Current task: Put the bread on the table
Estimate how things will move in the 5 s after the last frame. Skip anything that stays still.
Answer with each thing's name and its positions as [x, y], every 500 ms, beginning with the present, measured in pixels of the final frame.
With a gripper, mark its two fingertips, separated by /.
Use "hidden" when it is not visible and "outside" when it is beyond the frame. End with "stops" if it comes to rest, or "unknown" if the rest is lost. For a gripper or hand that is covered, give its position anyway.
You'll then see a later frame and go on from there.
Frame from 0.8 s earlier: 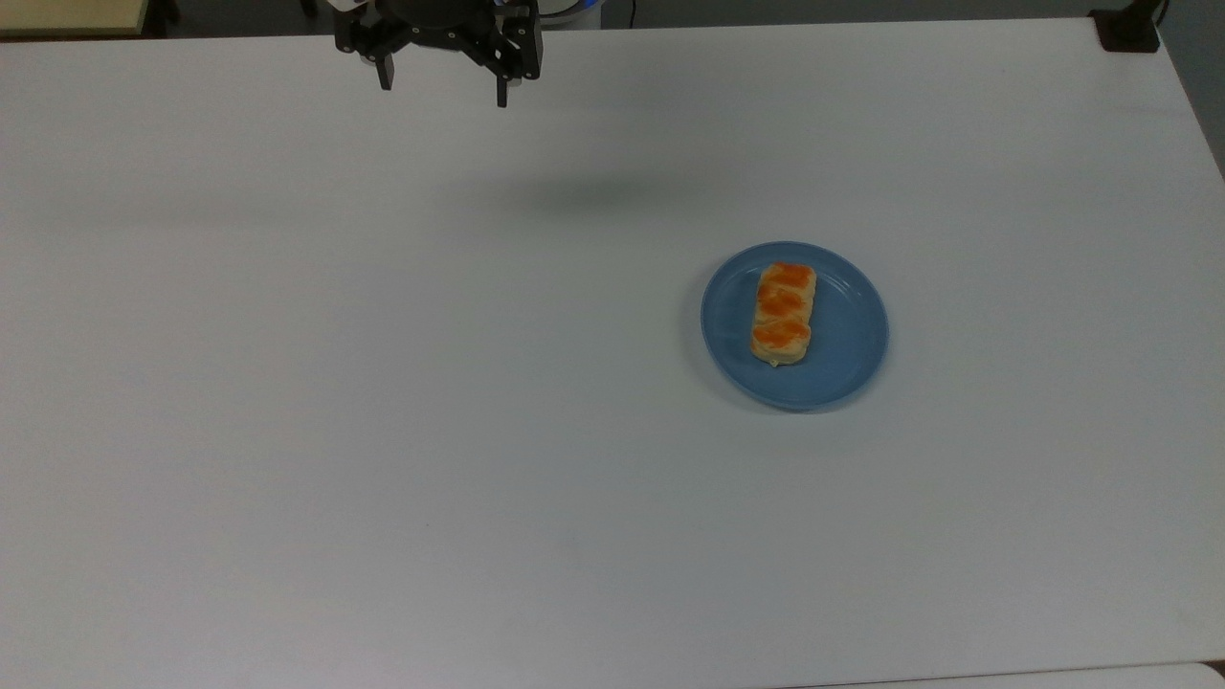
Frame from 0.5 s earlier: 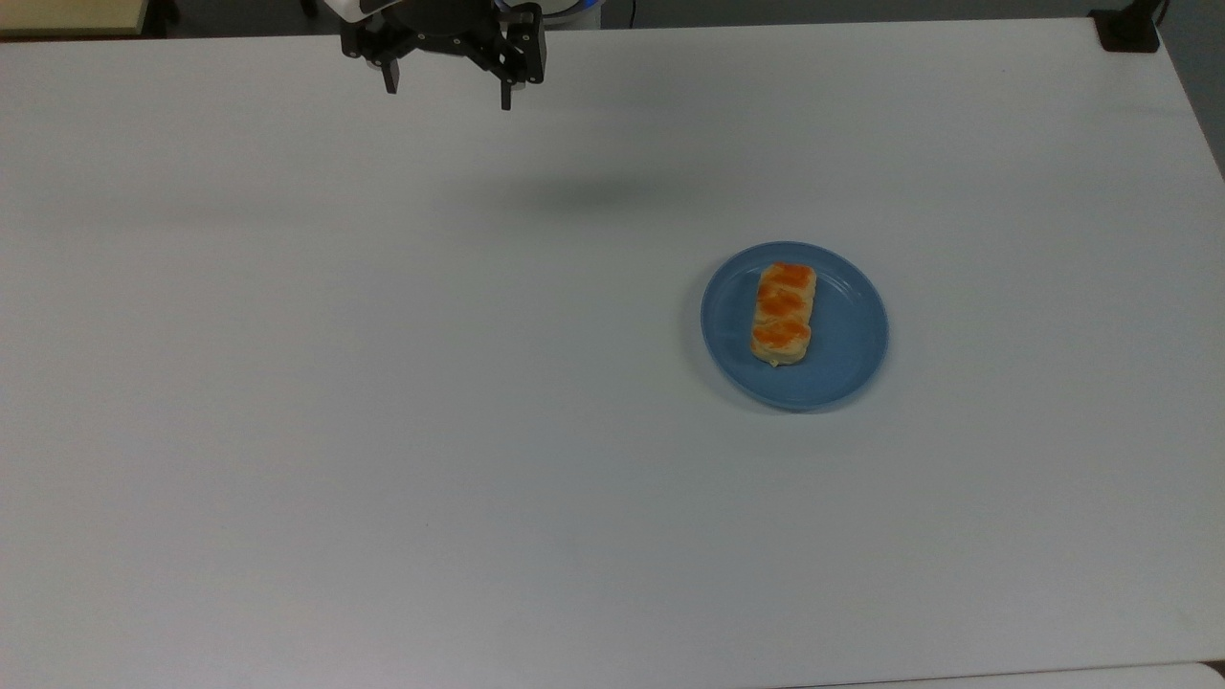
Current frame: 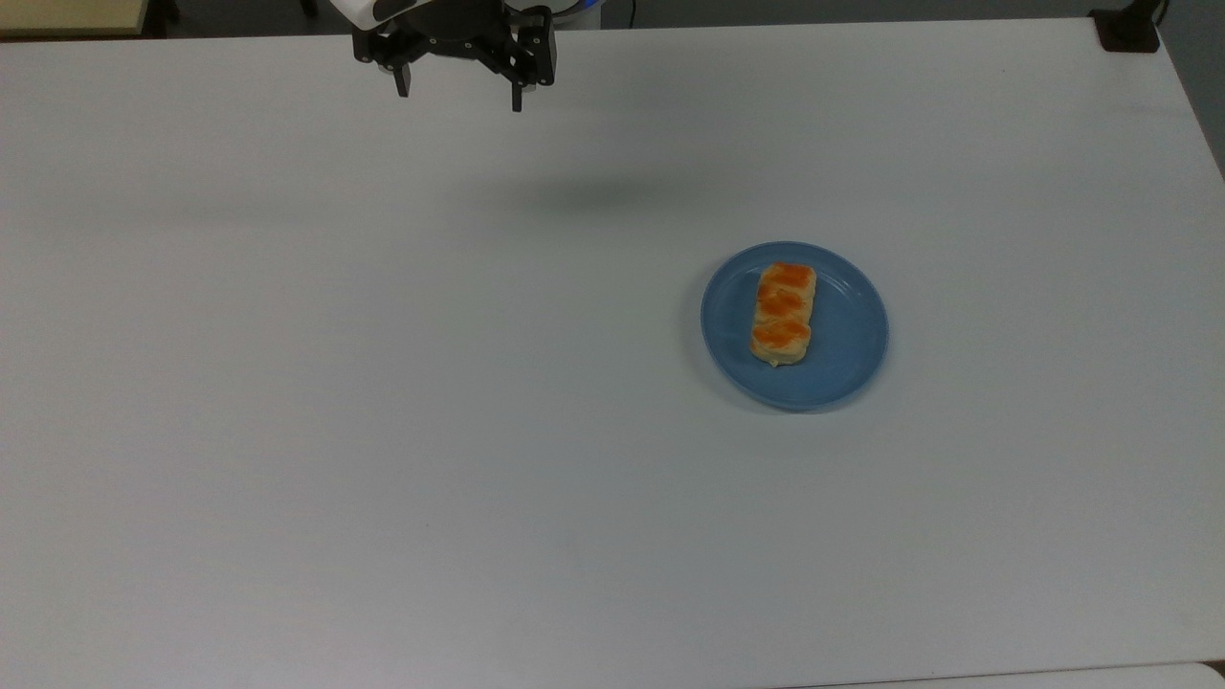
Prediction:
golden bread roll: [783, 314] [783, 314] [783, 314] [783, 314] [777, 314] [773, 317] [601, 313] [371, 314] [309, 322] [289, 327] [289, 327]
gripper: [411, 86]/[515, 101] [579, 114]/[681, 121] [706, 252]/[792, 266] [737, 282]/[819, 299] [740, 296]/[812, 312] [770, 310]/[783, 313] [625, 300]/[643, 303] [348, 300]/[375, 305] [276, 315]/[309, 320] [245, 280]/[337, 299] [442, 120]/[545, 136]

